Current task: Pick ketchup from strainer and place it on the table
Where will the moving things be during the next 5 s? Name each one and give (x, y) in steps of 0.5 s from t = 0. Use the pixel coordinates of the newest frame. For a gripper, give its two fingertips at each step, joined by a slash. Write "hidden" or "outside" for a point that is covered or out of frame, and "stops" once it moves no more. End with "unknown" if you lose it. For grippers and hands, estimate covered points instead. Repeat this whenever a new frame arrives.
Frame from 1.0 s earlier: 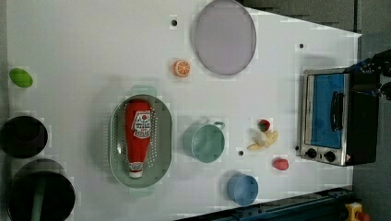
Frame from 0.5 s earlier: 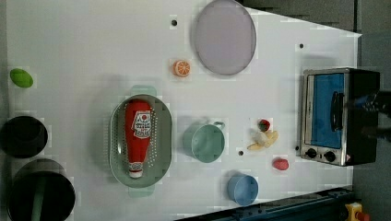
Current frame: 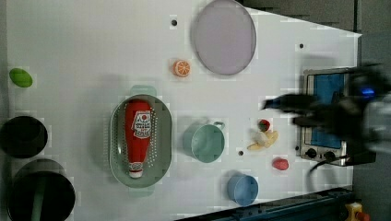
red ketchup bottle: (138, 136) (138, 136) (138, 136) (138, 136) (139, 136) (142, 135) (151, 131) (196, 115) (256, 92) (290, 96) (291, 102)
black robot gripper: (264, 104)/(293, 121) (182, 145)/(201, 148) (147, 145)/(156, 149) (128, 153)/(141, 153) (126, 148)/(144, 148) (129, 140)/(148, 141) (139, 137)/(156, 138) (181, 118)/(200, 123) (240, 92)/(260, 103) (278, 93)/(296, 108) (288, 95)/(305, 111)

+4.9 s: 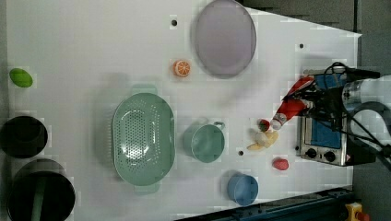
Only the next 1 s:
red ketchup bottle: (294, 101) (281, 106) (268, 112)
black robot gripper: (284, 98)/(301, 112) (301, 86)/(317, 106) (317, 73)/(333, 99)

